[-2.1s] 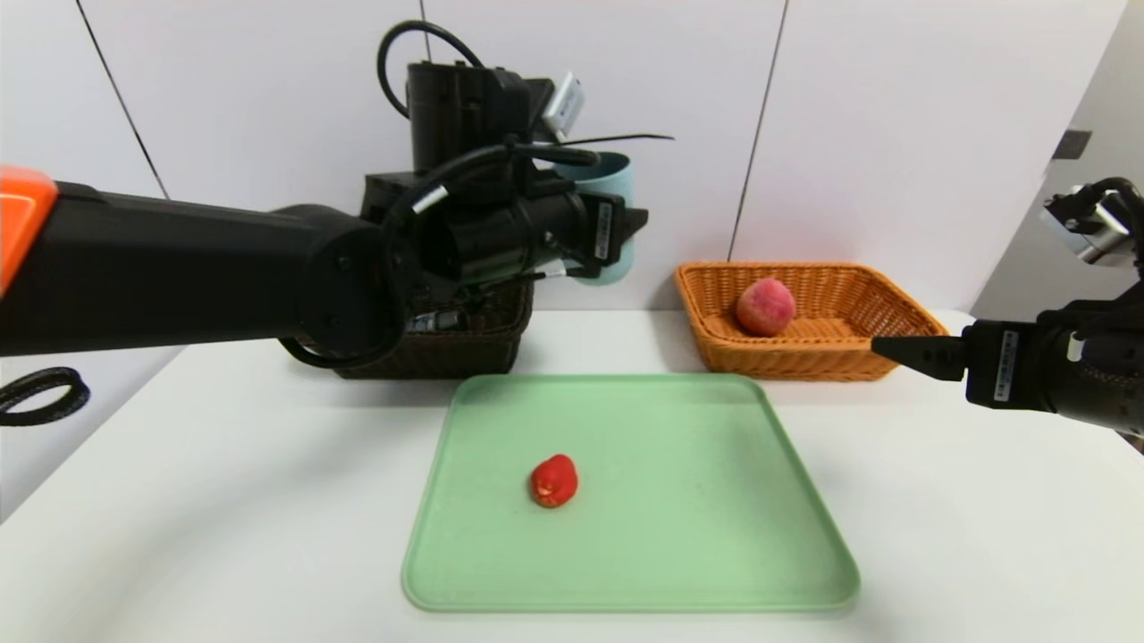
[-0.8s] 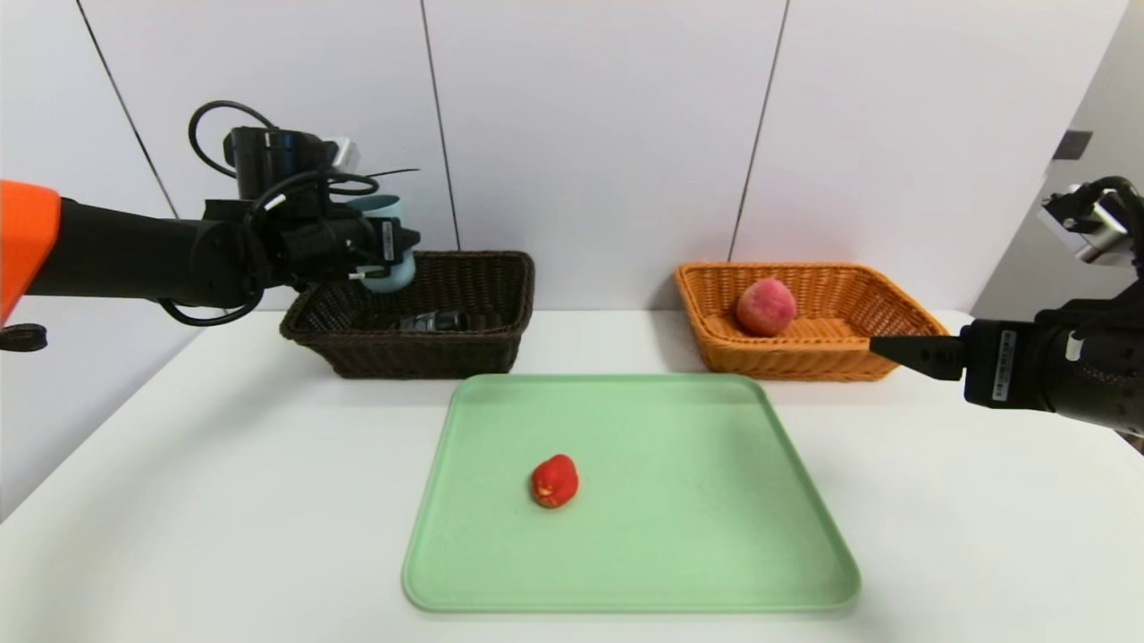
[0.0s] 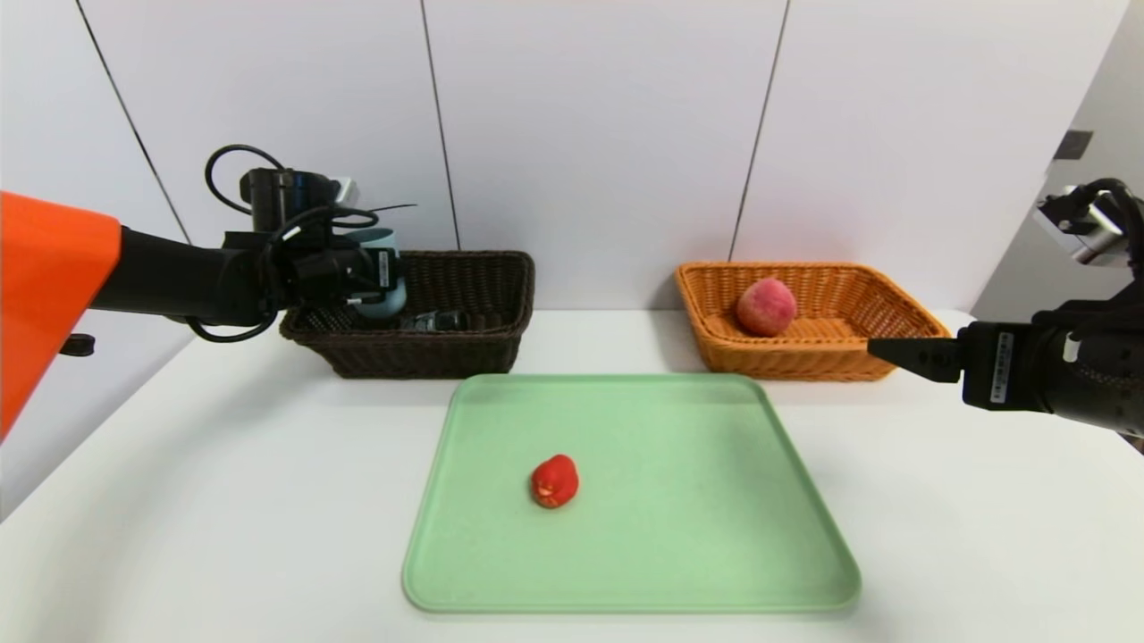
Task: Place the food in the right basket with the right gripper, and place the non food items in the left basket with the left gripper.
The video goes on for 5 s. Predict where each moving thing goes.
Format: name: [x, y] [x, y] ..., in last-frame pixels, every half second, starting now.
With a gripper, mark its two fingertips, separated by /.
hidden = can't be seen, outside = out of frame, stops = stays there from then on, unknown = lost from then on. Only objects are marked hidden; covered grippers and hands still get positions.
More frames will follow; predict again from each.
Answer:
robot's left gripper: [364, 267]/[407, 266] [359, 274]/[401, 273] [356, 271]/[408, 270] [348, 208]/[412, 211] [383, 231]/[455, 245] [418, 361]/[508, 392] [444, 429]/[542, 460] [470, 465]/[564, 500] [478, 469]/[573, 502] [494, 472]/[587, 504] [502, 480]/[595, 513]

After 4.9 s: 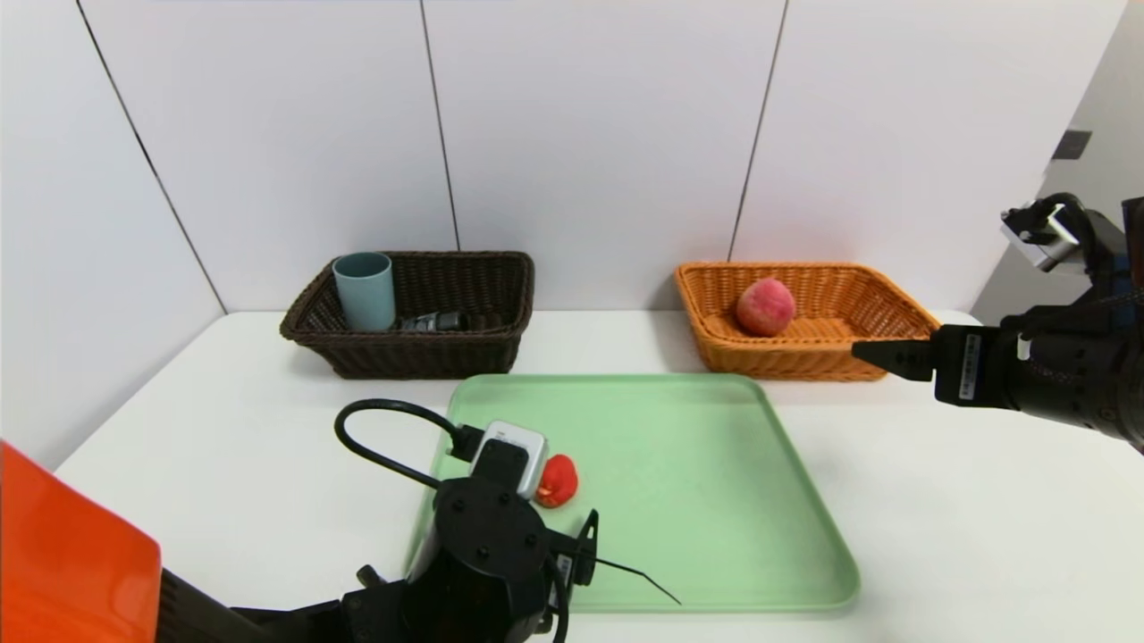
red strawberry: [554, 480] [554, 480] [554, 480] [554, 480] [554, 480] [554, 480] [558, 479] [572, 442] [575, 354] [483, 232] hidden
robot's left gripper: [498, 481]/[592, 514] [513, 477]/[605, 510] [521, 481]/[611, 515] [528, 474]/[617, 507] [520, 466]/[606, 495] [526, 471]/[598, 495] [543, 476]/[580, 490] [558, 443]/[594, 455] [571, 354]/[608, 363] [475, 237]/[507, 240] [447, 252]/[473, 255]
robot's right gripper: [863, 353]/[960, 355] [869, 348]/[966, 352] [870, 349]/[968, 353] [869, 351]/[967, 355] [871, 353]/[970, 356] [873, 353]/[971, 356] [874, 351]/[972, 355] [876, 358]/[974, 361] [883, 357]/[982, 361] stops

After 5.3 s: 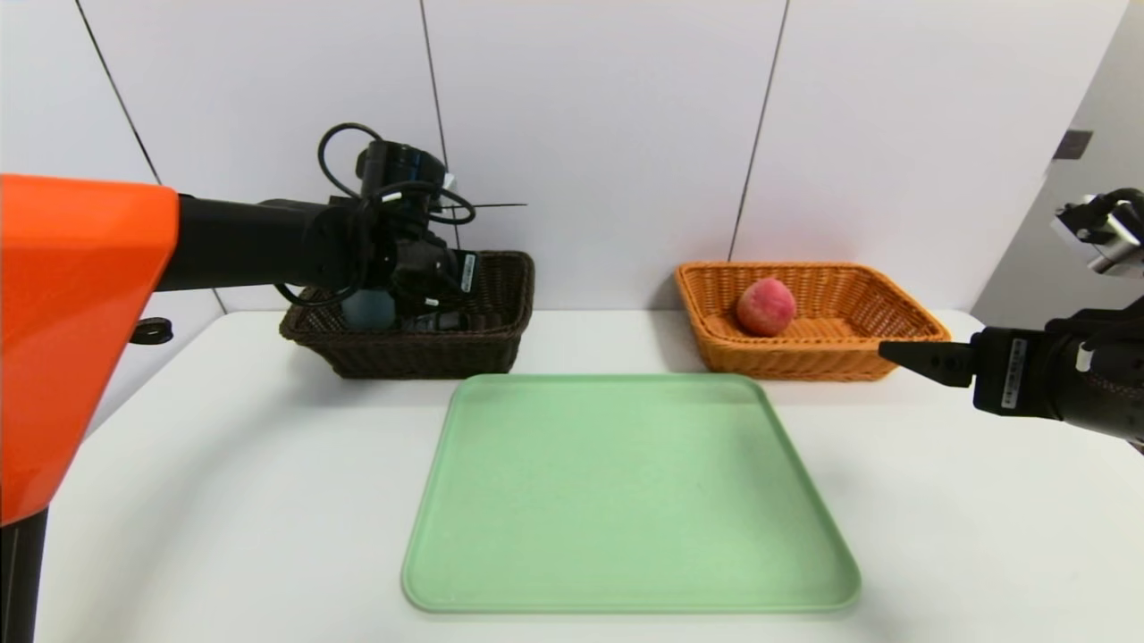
robot's left gripper: [447, 273]/[471, 276] [443, 288]/[466, 292] [445, 295]/[472, 299] [434, 280]/[483, 288] [386, 205]/[456, 214] [258, 271]/[355, 289] [49, 385]/[178, 403] outside/[56, 507] outside outside outside
robot's right gripper: [889, 353]/[989, 357] [884, 350]/[983, 352] [884, 348]/[983, 350] [883, 351]/[982, 351] [881, 374]/[980, 372] [861, 423]/[953, 414] [840, 413]/[926, 396] [982, 416]/[1093, 415] outside outside outside

